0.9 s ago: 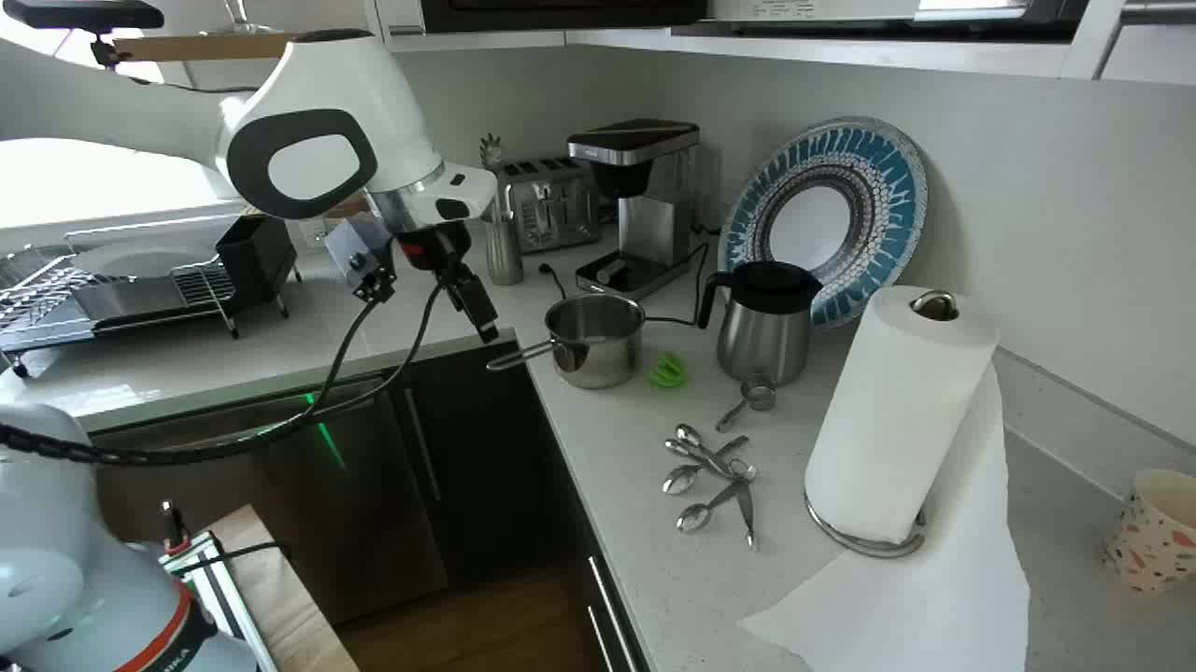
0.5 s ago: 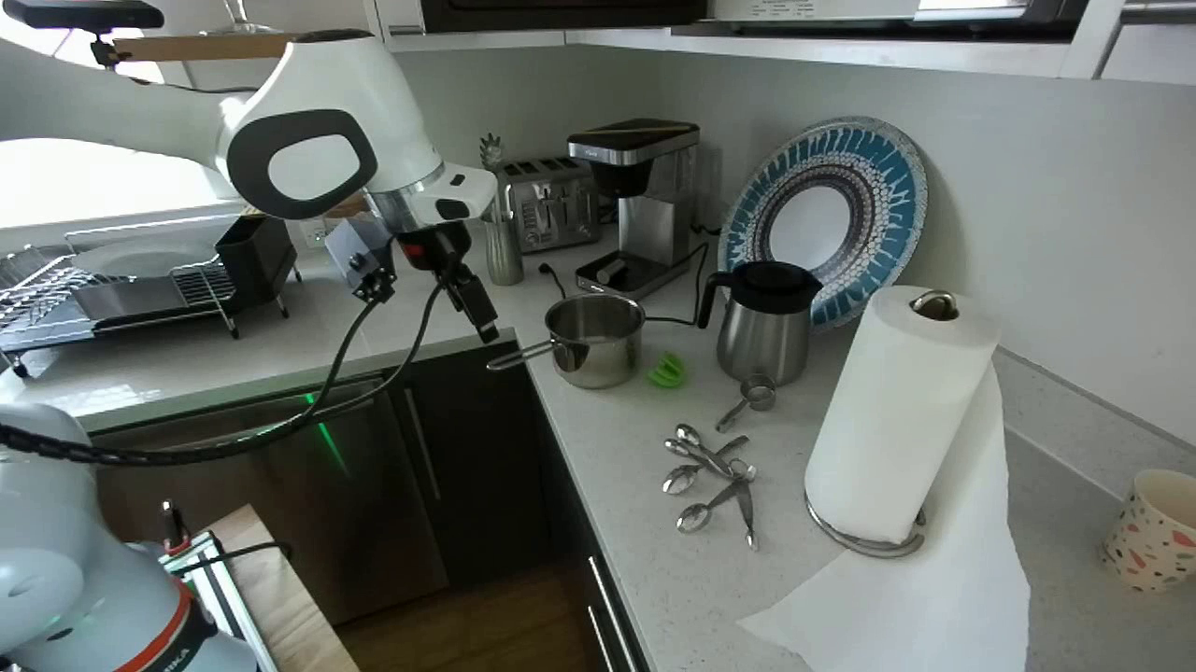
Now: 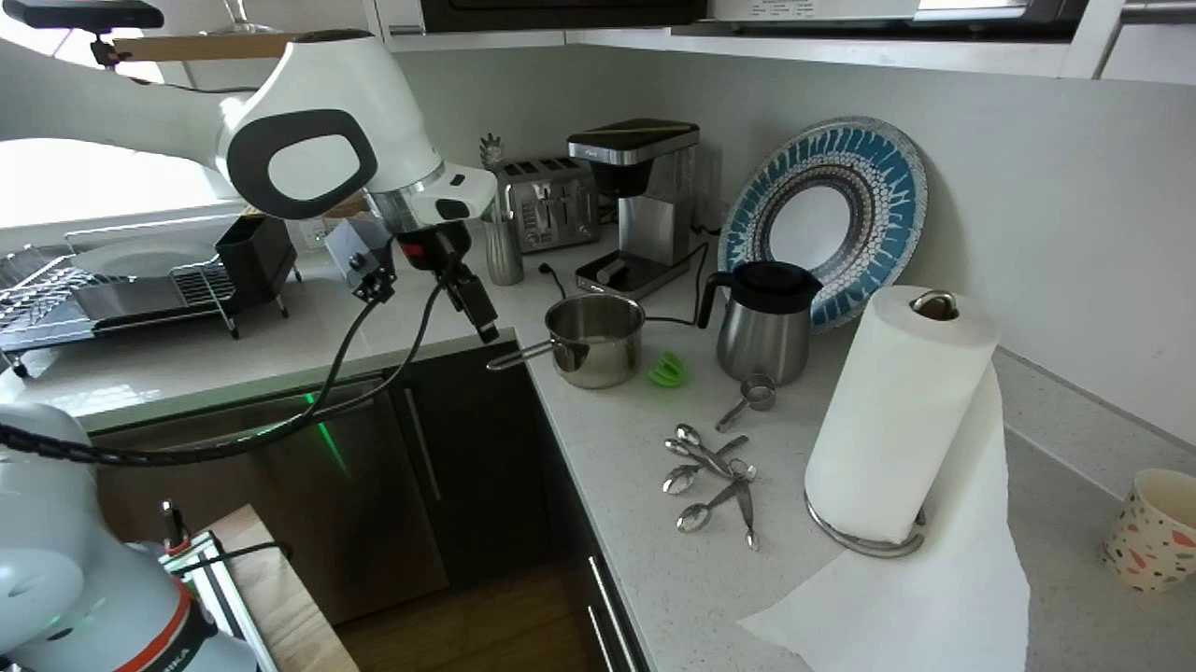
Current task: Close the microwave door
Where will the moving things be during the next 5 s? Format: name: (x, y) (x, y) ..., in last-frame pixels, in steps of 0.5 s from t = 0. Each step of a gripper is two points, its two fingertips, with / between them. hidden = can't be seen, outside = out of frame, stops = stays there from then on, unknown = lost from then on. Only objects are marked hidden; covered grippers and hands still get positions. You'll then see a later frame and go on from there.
gripper: (492, 339)/(466, 311) (492, 339)/(466, 311) (465, 323)/(438, 303) (422, 250)/(407, 247) (405, 188)/(398, 191) (429, 136)/(402, 139) (431, 114)/(398, 115) (417, 30)/(385, 39) outside outside/(421, 8) outside

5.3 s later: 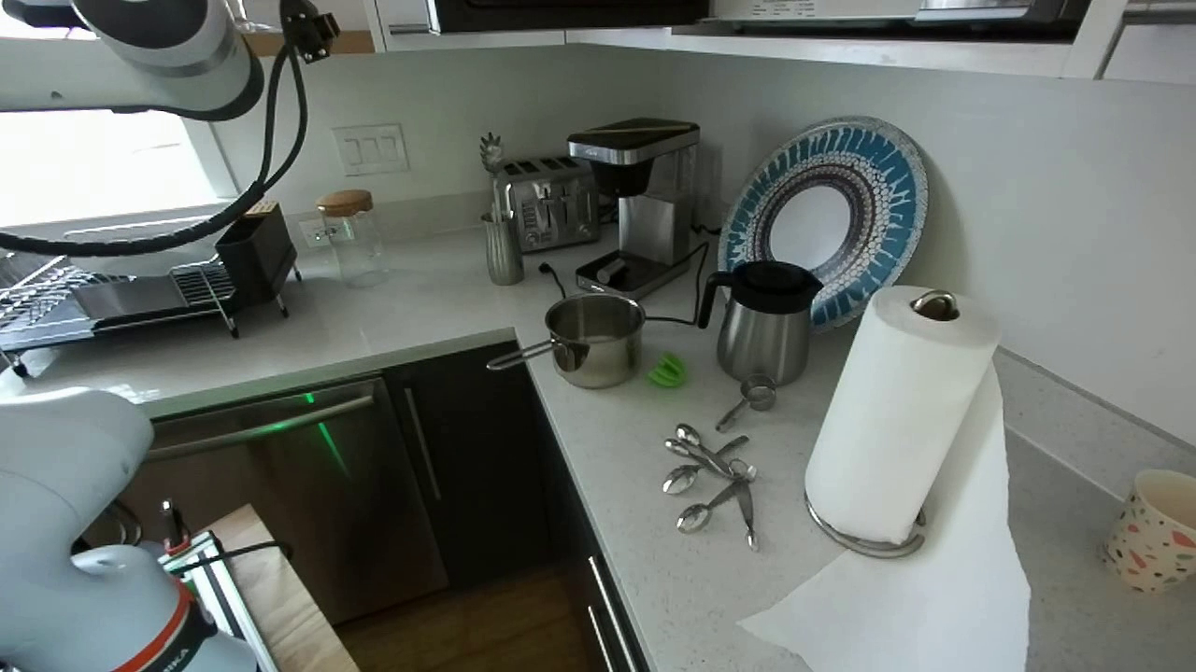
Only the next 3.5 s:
black microwave door: (568, 15) (614, 13) (684, 15) (705, 15) (714, 15) (714, 15) (720, 15) (735, 14)
gripper: outside outside (524, 39)/outside (586, 15)/outside outside outside outside outside

